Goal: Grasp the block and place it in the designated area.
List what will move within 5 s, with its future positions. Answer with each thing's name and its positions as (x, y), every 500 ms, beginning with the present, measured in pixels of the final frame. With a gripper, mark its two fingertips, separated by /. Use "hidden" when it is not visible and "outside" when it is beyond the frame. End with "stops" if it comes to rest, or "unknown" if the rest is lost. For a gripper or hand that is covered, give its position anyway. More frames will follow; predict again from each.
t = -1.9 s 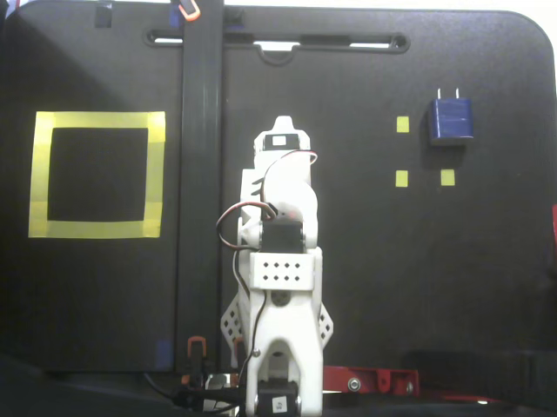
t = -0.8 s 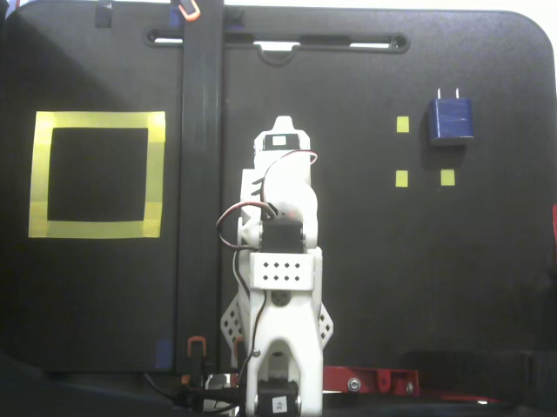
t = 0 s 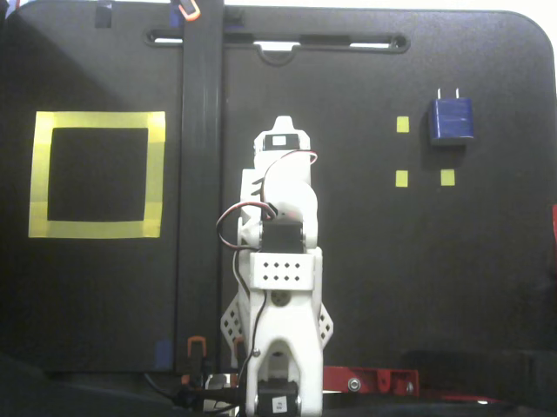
gripper: (284, 119)/(284, 119) (284, 119)/(284, 119) (286, 72)/(286, 72) (289, 31)/(289, 31) (291, 27)/(291, 27) (360, 44)/(360, 44) (440, 93)/(440, 93) (443, 99)/(443, 99) (471, 58)/(471, 57) (481, 53)/(481, 53) (466, 85)/(466, 85)

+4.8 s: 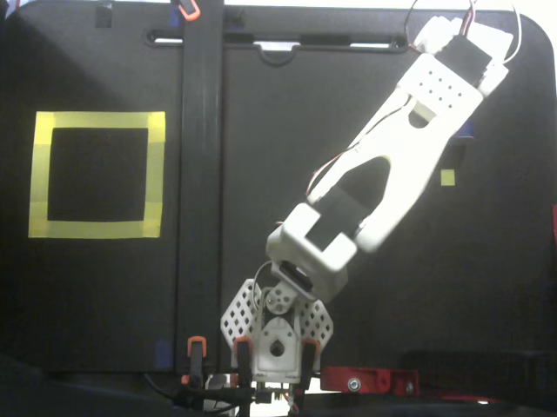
gripper: (475, 71)/(475, 71) (469, 91)/(469, 91) (480, 88)/(480, 87) (483, 87)/(483, 87) (482, 84)/(481, 84) (477, 87)/(477, 87) (480, 91)/(407, 99) (482, 98)/(407, 106) (483, 111)/(412, 117) (479, 118)/(411, 123) (477, 120)/(410, 126)

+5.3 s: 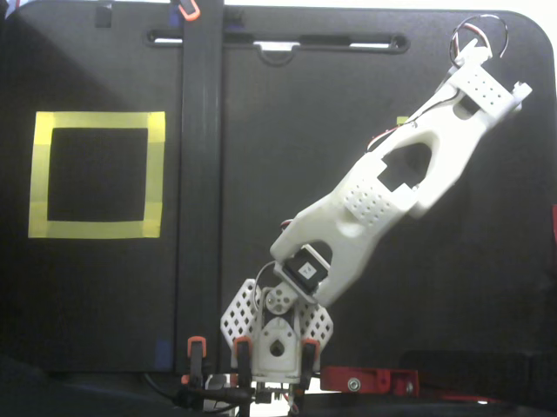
blue wall charger: hidden hidden hidden hidden (444, 114) (415, 101) (357, 76) (271, 71) (197, 95) (123, 118) (109, 139)
gripper: (477, 119)/(436, 123) (477, 119)/(438, 123) (468, 127)/(429, 128) (467, 114)/(425, 115) (463, 111)/(419, 112) (439, 95)/(395, 92) (368, 66)/(325, 61) (271, 59)/(228, 54) (194, 84)/(150, 83) (144, 115)/(99, 117) (129, 133)/(85, 138)

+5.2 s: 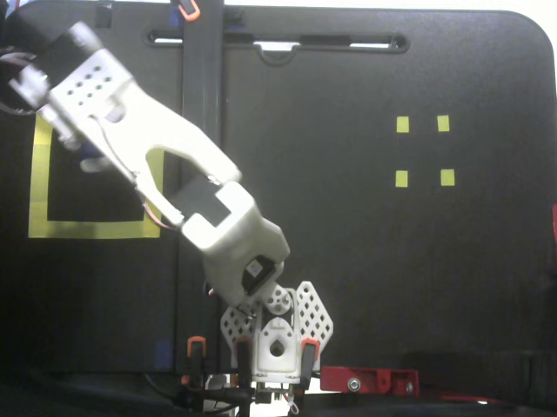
blue wall charger: (104, 147) (107, 158) (110, 167) (112, 168) stops
gripper: (129, 138)/(85, 143) (128, 155)/(88, 162) (131, 162)/(93, 169) (131, 160)/(93, 167) (137, 164)/(82, 176) (137, 163)/(61, 181) (132, 148)/(50, 164) (129, 125)/(38, 136) (131, 126)/(82, 132) (132, 124)/(132, 124) (123, 119)/(123, 119)

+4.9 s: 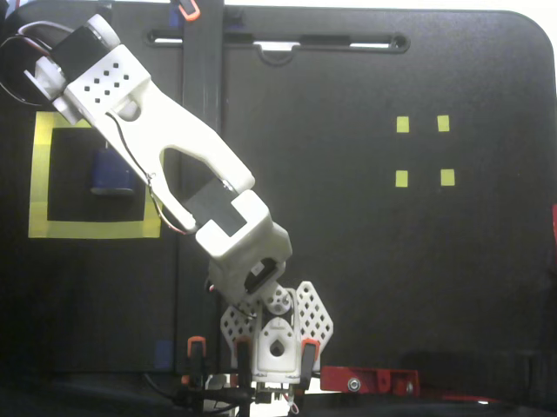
gripper: (122, 118)/(122, 118) (135, 118)/(135, 118) (183, 83)/(183, 83) (300, 53)/(300, 53) (323, 48)/(323, 48) (327, 25)/(327, 25) (323, 24)/(323, 24) (311, 34)/(311, 34) (307, 54)/(307, 54) (294, 103)/(294, 103) (292, 120)/(292, 120)

